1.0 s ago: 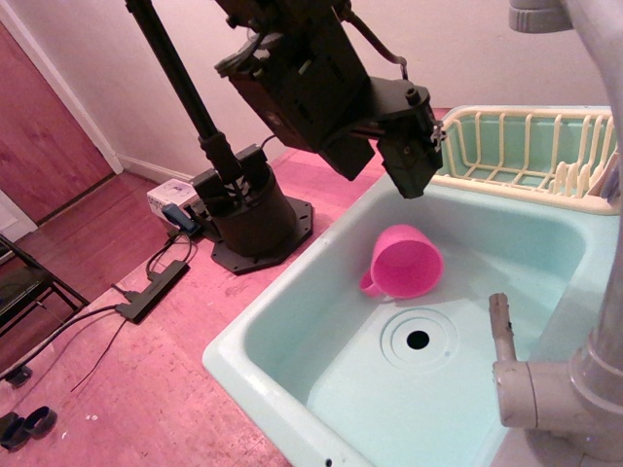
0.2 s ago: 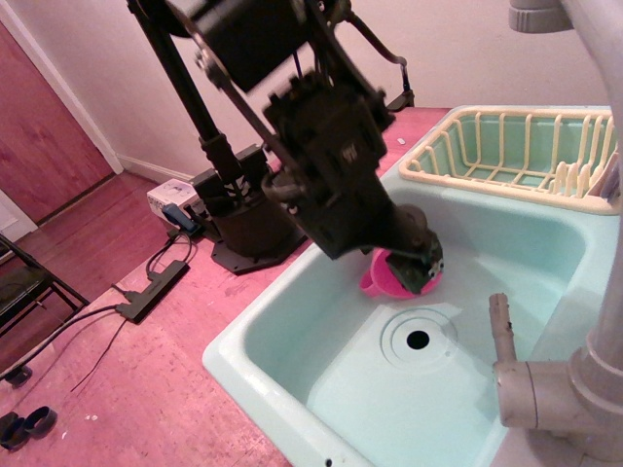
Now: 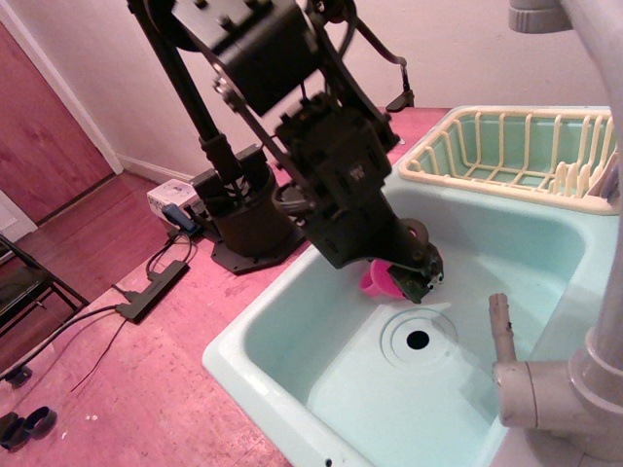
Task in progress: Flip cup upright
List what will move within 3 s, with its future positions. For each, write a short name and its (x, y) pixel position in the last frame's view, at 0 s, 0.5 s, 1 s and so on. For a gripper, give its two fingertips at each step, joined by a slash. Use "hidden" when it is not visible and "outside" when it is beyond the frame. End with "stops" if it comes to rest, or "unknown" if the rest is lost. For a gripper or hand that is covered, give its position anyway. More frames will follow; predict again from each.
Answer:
pink plastic cup: (404, 263) (411, 254) (424, 276) (439, 290) (461, 302) stops
black robot gripper: (372, 262)/(417, 302) (392, 262)/(415, 282) (398, 268)/(409, 278) (400, 281)/(423, 296) (441, 228)/(512, 241) (429, 195)/(504, 205) (422, 175)/(498, 184)

